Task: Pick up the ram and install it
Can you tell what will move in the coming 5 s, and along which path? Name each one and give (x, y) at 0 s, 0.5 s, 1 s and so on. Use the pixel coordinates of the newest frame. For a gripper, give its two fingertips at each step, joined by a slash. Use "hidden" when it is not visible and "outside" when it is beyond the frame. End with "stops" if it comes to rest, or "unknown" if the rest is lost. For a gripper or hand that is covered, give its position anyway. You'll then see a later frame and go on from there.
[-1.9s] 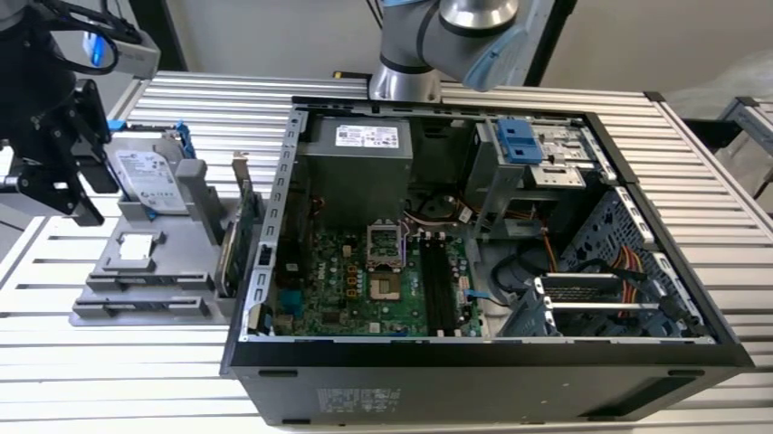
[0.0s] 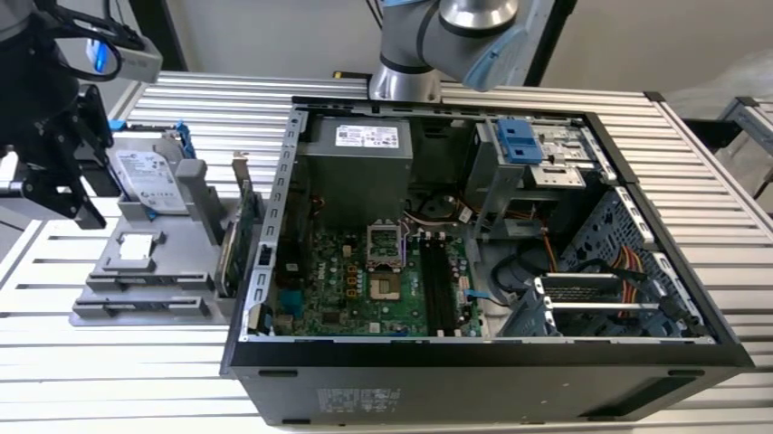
gripper: (111, 170)/(81, 237) (112, 171)/(82, 238) (113, 172)/(82, 239) (114, 174)/(84, 242) (116, 177)/(86, 244) (117, 180)/(88, 246) (117, 180)/(89, 247) stops

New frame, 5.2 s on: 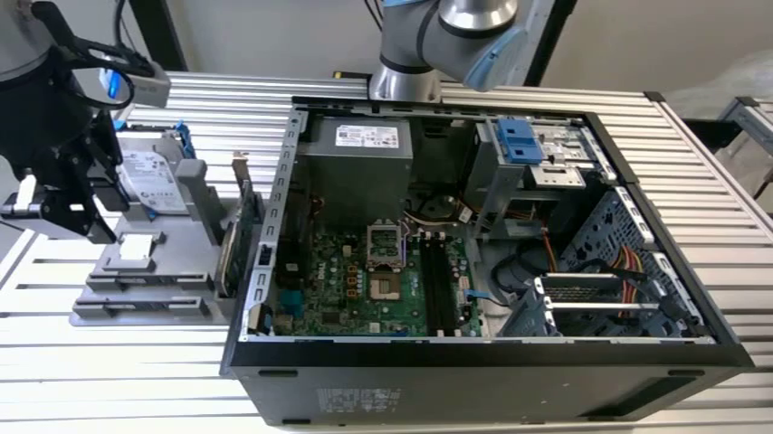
gripper: (120, 185)/(92, 252) (120, 187)/(92, 254) (120, 191)/(91, 259) (120, 196)/(91, 265) (121, 202)/(92, 271) (123, 207)/(96, 276) (124, 208)/(97, 277) (124, 209)/(97, 277) (125, 210)/(98, 279) (127, 214)/(101, 282) (130, 218)/(104, 286)

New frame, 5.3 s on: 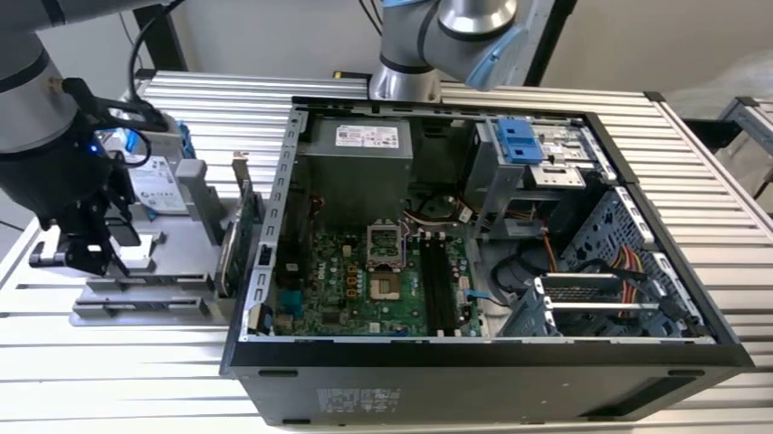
gripper: (131, 221)/(106, 289) (133, 224)/(109, 292) (134, 228)/(111, 295) (135, 233)/(112, 301) (135, 240)/(112, 309) (134, 248)/(111, 317) (135, 254)/(111, 323) (137, 259)/(113, 328) (139, 264)/(115, 333) (141, 269)/(118, 337) (145, 269)/(122, 336)

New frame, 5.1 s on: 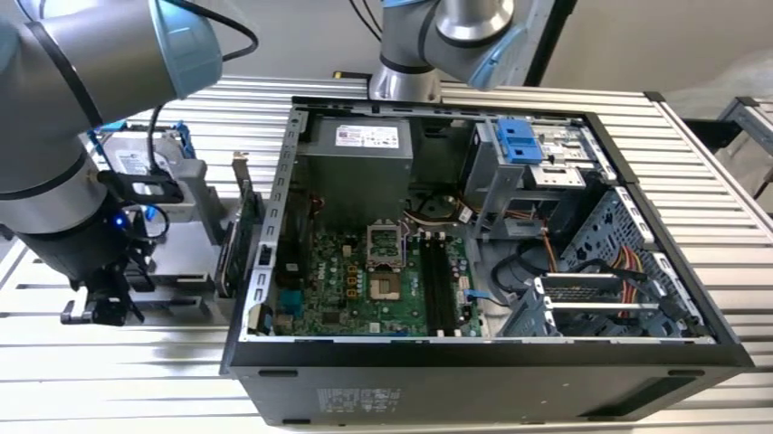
gripper: (146, 270)/(123, 336) (148, 272)/(125, 338) (149, 275)/(127, 341) (149, 275)/(127, 341) (150, 275)/(127, 341) (150, 274)/(128, 339) (150, 273)/(128, 338) (150, 272)/(129, 338) (144, 308)/(144, 308) stops

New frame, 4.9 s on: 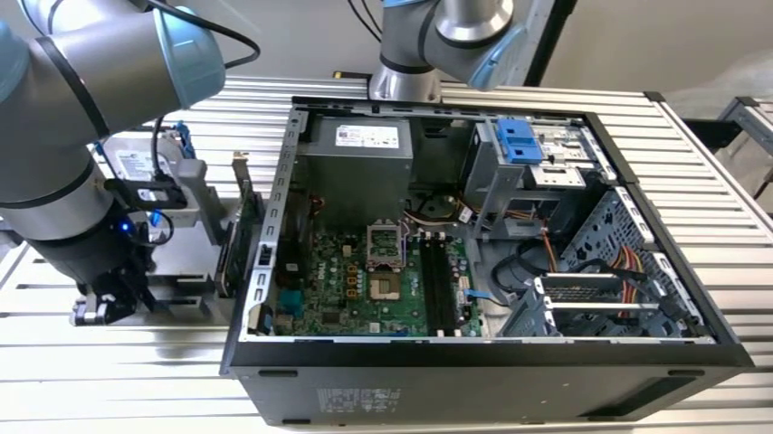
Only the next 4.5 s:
RAM stick: (140, 307) (138, 306) (136, 303) (133, 299) (130, 294) (126, 290) (122, 285) (119, 281) (116, 278) (112, 275)
gripper: (144, 308)/(144, 308) (144, 308)/(144, 308) (142, 305)/(142, 305) (139, 301)/(139, 301) (136, 298)/(136, 298) (133, 293)/(133, 293) (129, 289)/(129, 289) (126, 285)/(126, 285) (123, 281)/(123, 281) (120, 278)/(120, 278)

